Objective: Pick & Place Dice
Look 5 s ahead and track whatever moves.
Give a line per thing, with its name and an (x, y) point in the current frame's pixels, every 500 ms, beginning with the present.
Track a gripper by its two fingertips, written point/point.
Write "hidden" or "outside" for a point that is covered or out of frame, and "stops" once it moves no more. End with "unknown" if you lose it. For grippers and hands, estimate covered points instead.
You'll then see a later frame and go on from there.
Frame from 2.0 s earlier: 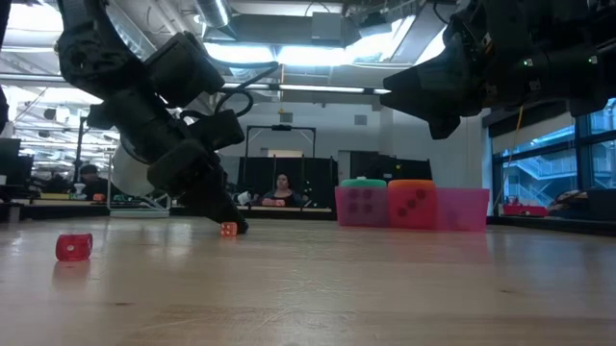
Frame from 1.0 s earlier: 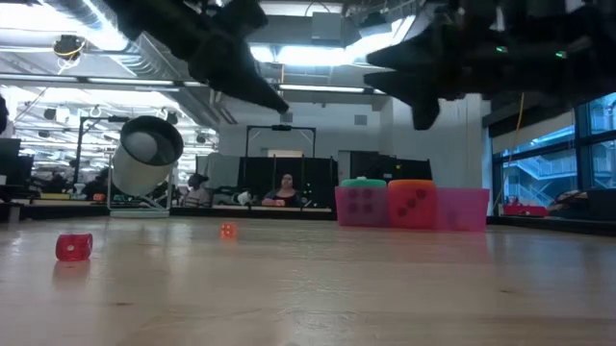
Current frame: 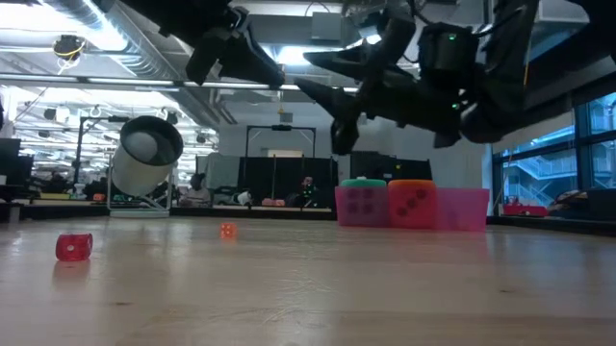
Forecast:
robot's left gripper: (282, 75)/(282, 77) (282, 73)/(282, 75) (283, 72)/(283, 74) (284, 72)/(283, 74) (284, 72)/(284, 74) (283, 73)/(283, 75) (282, 76)/(281, 78) (280, 73)/(280, 75) (284, 63)/(282, 67) (265, 47)/(264, 50) (241, 29)/(240, 27)
robot's right gripper: (303, 59)/(296, 82) (291, 78)/(286, 99) (282, 59)/(275, 80) (279, 61)/(272, 83) (275, 56)/(269, 77) (267, 59)/(263, 76) (268, 61)/(263, 76) (268, 63)/(265, 74) (271, 62)/(267, 72) (278, 51)/(273, 61) (305, 15)/(302, 25)

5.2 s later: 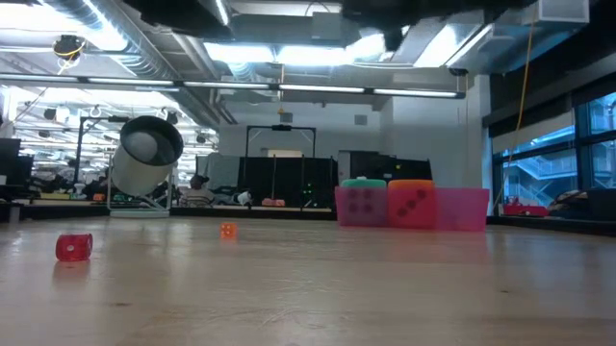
robot's left gripper: (232, 37)/(231, 34) (219, 45)/(216, 38) (222, 58)/(220, 50) (226, 73)/(225, 65) (232, 77)/(232, 70) (232, 77)/(232, 70) (232, 77)/(231, 70) (231, 88)/(229, 80) (229, 92)/(227, 84) stops
robot's right gripper: (339, 6)/(338, 14) (398, 44)/(399, 49) (427, 93)/(430, 96) (441, 119)/(446, 119) (446, 124)/(450, 124) (432, 156)/(436, 155) (433, 182)/(436, 181) (447, 193)/(449, 192) (451, 213)/(452, 212) (453, 216)/(454, 215) (458, 217)/(458, 216)

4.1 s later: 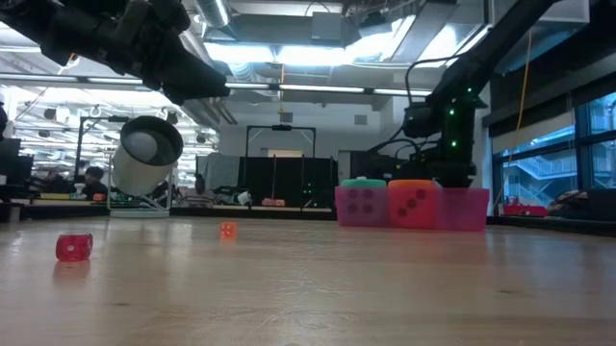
robot's left gripper: (229, 92)/(227, 84) (229, 92)/(227, 84) (229, 92)/(227, 85) (229, 92)/(227, 85) (229, 92)/(227, 86) (217, 119)/(216, 114) (211, 116)/(206, 107) (207, 151)/(200, 143) (211, 200)/(203, 200) (222, 217)/(213, 220) (232, 218)/(222, 222)
robot's right gripper: (450, 214)/(452, 213) (455, 217)/(456, 216) (458, 217)/(458, 216) (458, 218)/(458, 216) (455, 198)/(457, 196) (411, 108)/(416, 115) (411, 33)/(409, 50) (427, 30)/(417, 51) (404, 72)/(399, 92) (340, 93)/(344, 113) (338, 90)/(342, 111)

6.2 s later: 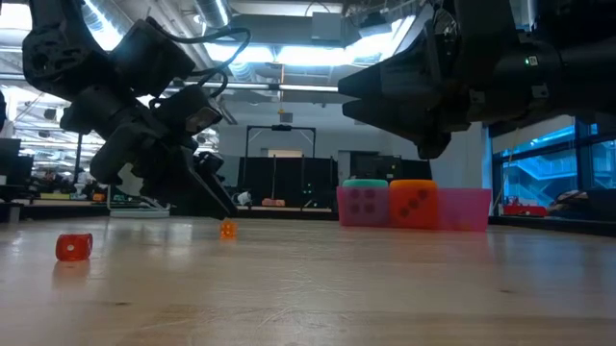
small orange die: (228, 230) (228, 230) (228, 230) (228, 230) (228, 230) (227, 229) (243, 149) (257, 86) (274, 94) stops
robot's left gripper: (239, 213)/(230, 215) (250, 235)/(241, 238) (237, 252)/(227, 255) (205, 275)/(193, 280) (196, 271)/(186, 275) (207, 262)/(205, 263) (251, 148)/(250, 147) (255, 84)/(254, 84) (273, 95)/(273, 96) stops
robot's right gripper: (338, 90)/(342, 111) (338, 90)/(342, 111) (338, 90)/(342, 111) (338, 90)/(342, 111) (338, 90)/(342, 111) (338, 90)/(342, 111) (330, 62)/(334, 88) (303, 66)/(300, 94) (280, 92)/(280, 117) (276, 78)/(276, 102) (271, 84)/(271, 109)

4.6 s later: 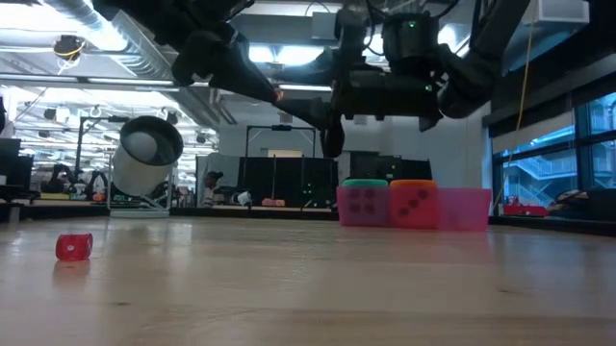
small orange die: (277, 94) (277, 94) (277, 94) (277, 95) (277, 95) (278, 91) (295, 76) (353, 85) (408, 100) (440, 107) (451, 124)
robot's left gripper: (275, 92)/(275, 93) (275, 92)/(274, 93) (275, 92)/(275, 93) (275, 92)/(274, 93) (275, 92)/(274, 93) (276, 87)/(274, 91) (244, 35)/(238, 30) (215, 38)/(208, 32) (198, 62)/(194, 54) (197, 70)/(193, 62) (197, 70)/(192, 61)
robot's right gripper: (273, 76)/(272, 101) (271, 84)/(271, 109) (271, 84)/(271, 101) (271, 88)/(271, 98) (271, 89)/(271, 96) (272, 89)/(271, 95) (289, 67)/(289, 73) (365, 67)/(367, 70) (401, 99)/(403, 100) (434, 102)/(436, 102) (449, 128)/(452, 129)

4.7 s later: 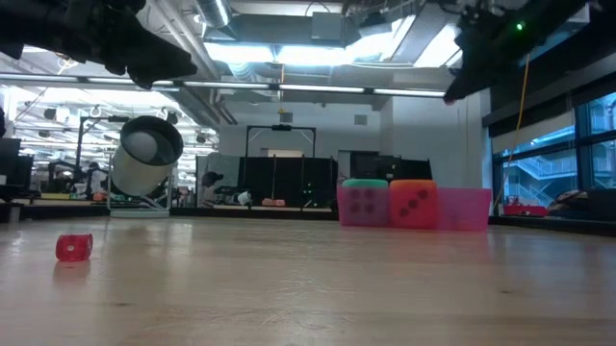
small orange die: (449, 101) (453, 139) (455, 167) (460, 185) (466, 203) (467, 206) (468, 211) (469, 213) (469, 218) stops
robot's left gripper: (197, 69)/(192, 61) (197, 72)/(192, 63) (201, 80)/(196, 72) (201, 81)/(197, 74) (201, 82)/(197, 74) (201, 82)/(197, 75) (201, 83)/(196, 75) (201, 83)/(196, 75) (201, 82)/(196, 75) (201, 82)/(196, 76) (198, 91)/(194, 83)
robot's right gripper: (444, 99)/(447, 99) (456, 147)/(459, 148) (446, 167)/(448, 167) (451, 183)/(453, 183) (460, 208)/(461, 207) (463, 209)/(464, 208) (466, 216)/(467, 215) (466, 216)/(466, 215) (465, 217)/(466, 214) (445, 184)/(448, 181) (426, 81)/(431, 88)

